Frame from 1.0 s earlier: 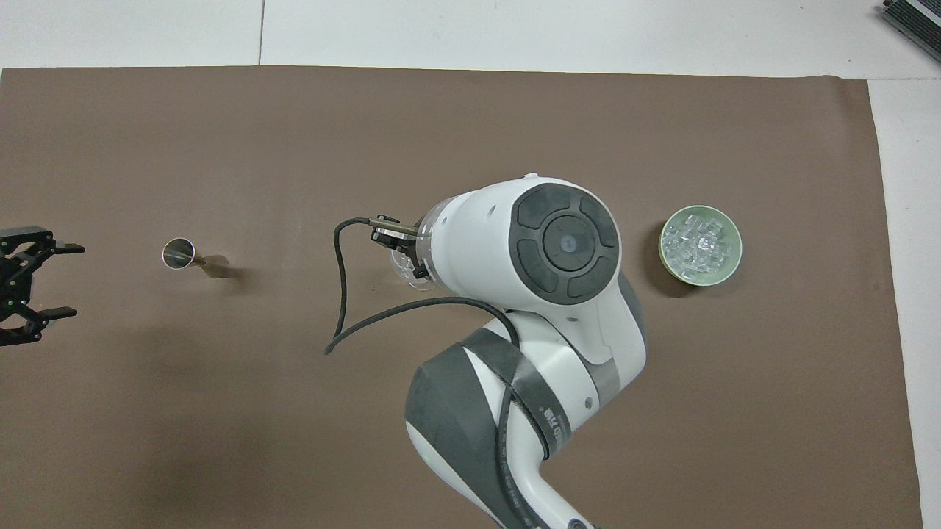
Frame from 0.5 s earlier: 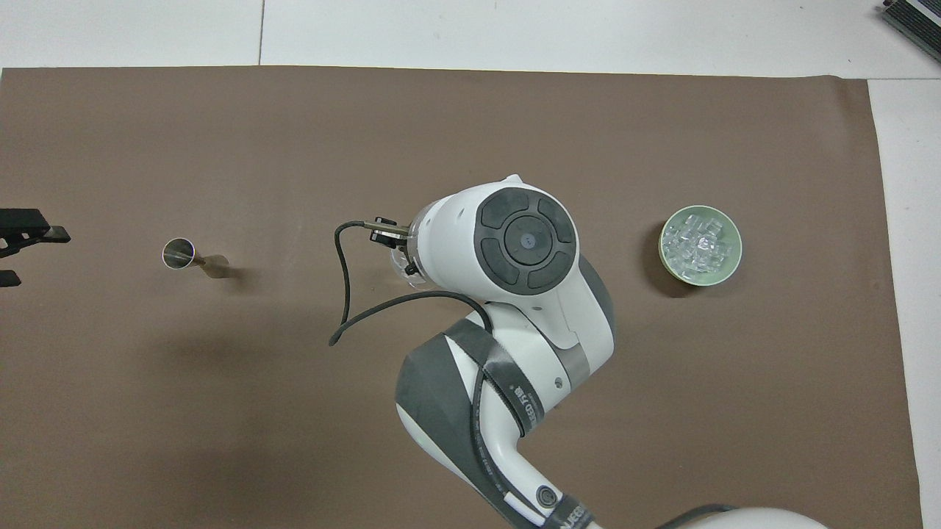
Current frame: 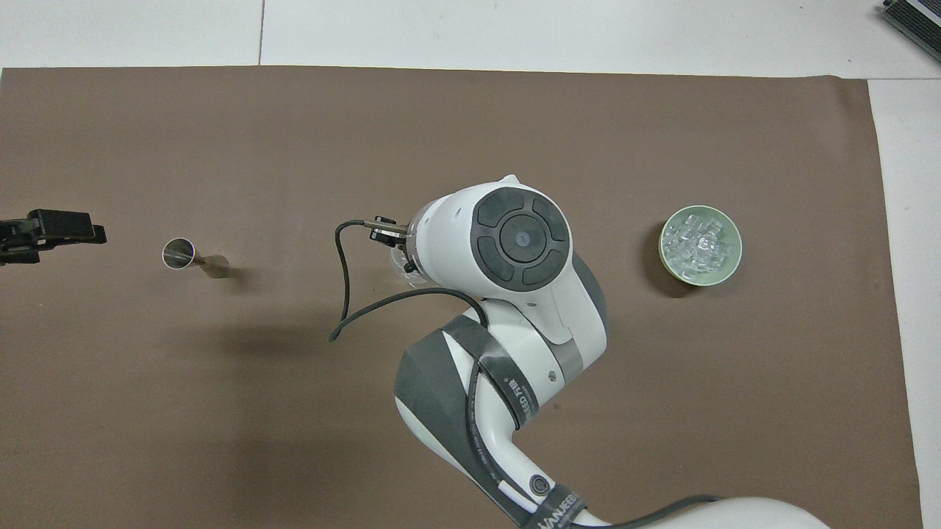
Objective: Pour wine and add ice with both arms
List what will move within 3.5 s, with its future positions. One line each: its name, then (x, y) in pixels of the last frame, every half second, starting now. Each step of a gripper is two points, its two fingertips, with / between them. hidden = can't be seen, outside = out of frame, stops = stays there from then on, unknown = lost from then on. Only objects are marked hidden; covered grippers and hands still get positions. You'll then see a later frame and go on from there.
robot's left gripper: (99, 235)/(37, 254) (74, 242)/outside (102, 267)/(22, 267) (105, 267)/(26, 266) (130, 277)/(51, 272) stops
robot's right gripper: (421, 248)/(405, 243) (424, 249)/(403, 243) (423, 247)/(391, 239) (530, 234)/(471, 212) (677, 249)/(609, 218) (772, 261)/(694, 234) (856, 267)/(771, 248) (876, 266)/(791, 248)

